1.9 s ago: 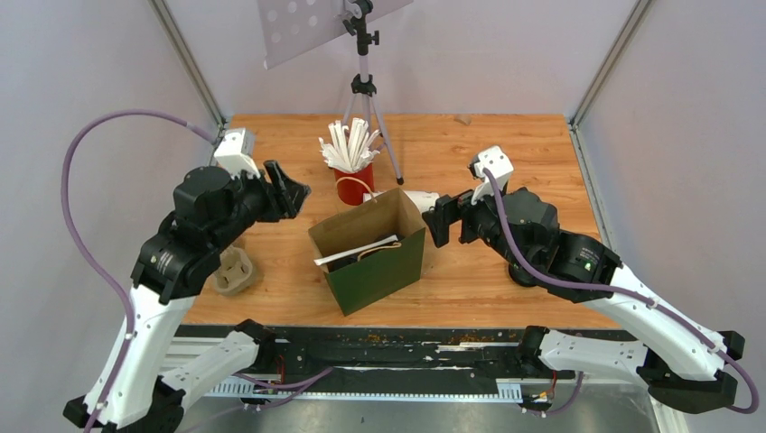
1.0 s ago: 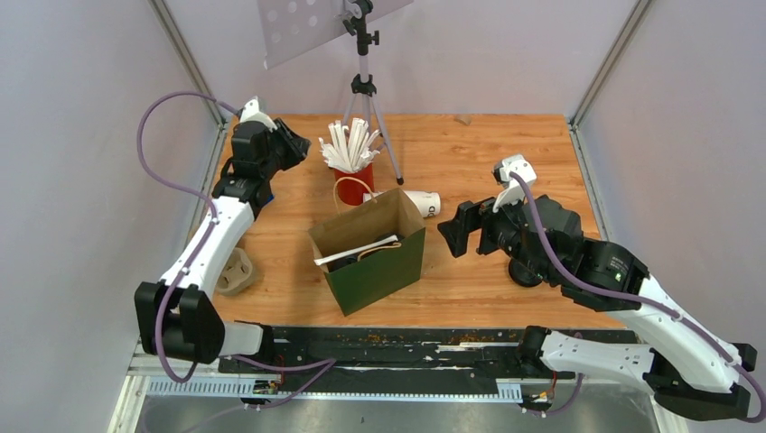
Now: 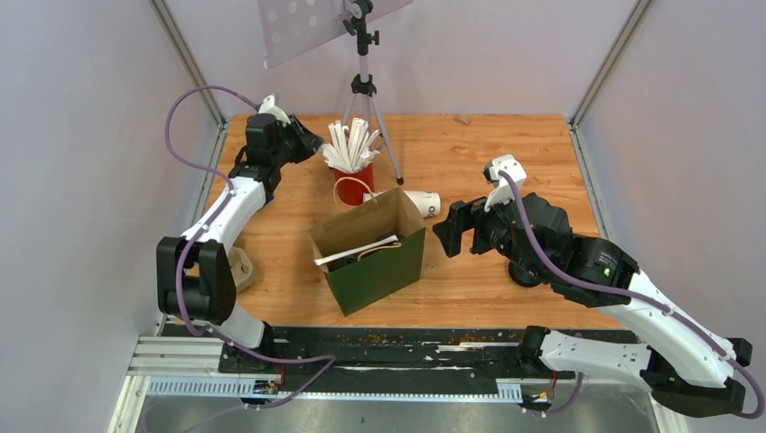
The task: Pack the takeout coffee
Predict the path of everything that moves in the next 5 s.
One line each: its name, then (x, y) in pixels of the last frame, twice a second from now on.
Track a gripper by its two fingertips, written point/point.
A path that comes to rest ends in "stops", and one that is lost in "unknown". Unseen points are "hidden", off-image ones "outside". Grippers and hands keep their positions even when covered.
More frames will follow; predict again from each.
white wrapped straw: (336, 164) (336, 163) (331, 160) (313, 151) (290, 151) (328, 208) (345, 232) (357, 250) (357, 250) (359, 249) (358, 232)
green paper bag: (369, 250) (369, 250) (369, 250) (369, 250) (369, 250) (369, 250) (369, 250) (369, 250) (369, 250) (372, 249) (377, 236)
stack of white paper cups: (402, 205) (402, 205) (402, 205) (402, 205) (402, 205) (402, 205) (402, 205) (402, 205) (404, 205) (416, 205) (461, 206)
robot's left gripper: (316, 141)/(320, 139) (317, 132)/(317, 132) (307, 138)/(307, 138) (283, 127)/(283, 127) (257, 124)/(257, 124) (295, 180)/(295, 180) (307, 212)/(307, 212) (284, 207)/(311, 207) (271, 212)/(303, 211) (264, 209)/(298, 207) (262, 209)/(296, 208)
robot's right gripper: (435, 225)/(473, 211) (437, 227)/(474, 213) (437, 226)/(475, 212) (430, 222)/(470, 205) (426, 214)/(466, 198) (459, 172)/(499, 156) (437, 197)/(451, 166) (417, 208)/(420, 177) (414, 217)/(414, 191) (427, 216)/(427, 193) (476, 220)/(482, 197)

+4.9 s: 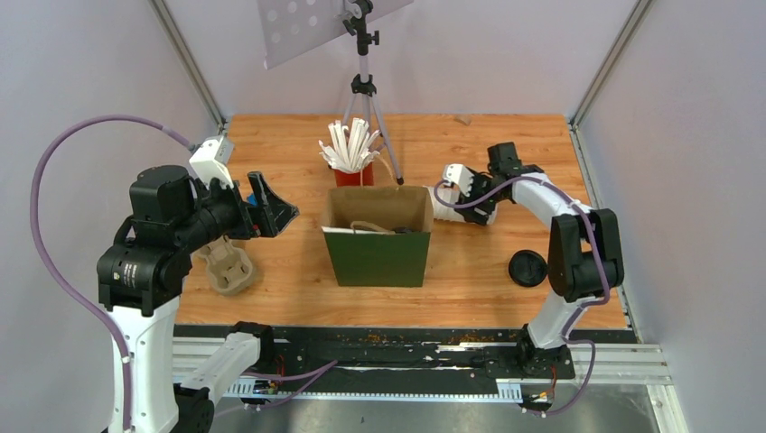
stack of white paper cups: (458, 206) (468, 208) (468, 208) (474, 209) (478, 211) (481, 215) (486, 221) (476, 217) (467, 214) stops
robot's left gripper: (262, 209)/(296, 208) (263, 213)/(296, 211) (262, 211)/(296, 210) (259, 211)/(294, 213) (259, 211)/(294, 214) (259, 212)/(294, 215) (260, 217)/(294, 220) (263, 212)/(296, 213) (264, 212)/(297, 212) (263, 210)/(296, 210) (250, 178)/(286, 181)
robot's right gripper: (466, 219)/(471, 196) (474, 218)/(482, 191) (455, 163)/(478, 151) (418, 197)/(445, 191) (438, 193)/(463, 186) (452, 198)/(469, 192) (472, 200)/(480, 197) (481, 186)/(483, 185) (479, 193)/(482, 193) (474, 191)/(488, 190) (475, 151)/(518, 149)

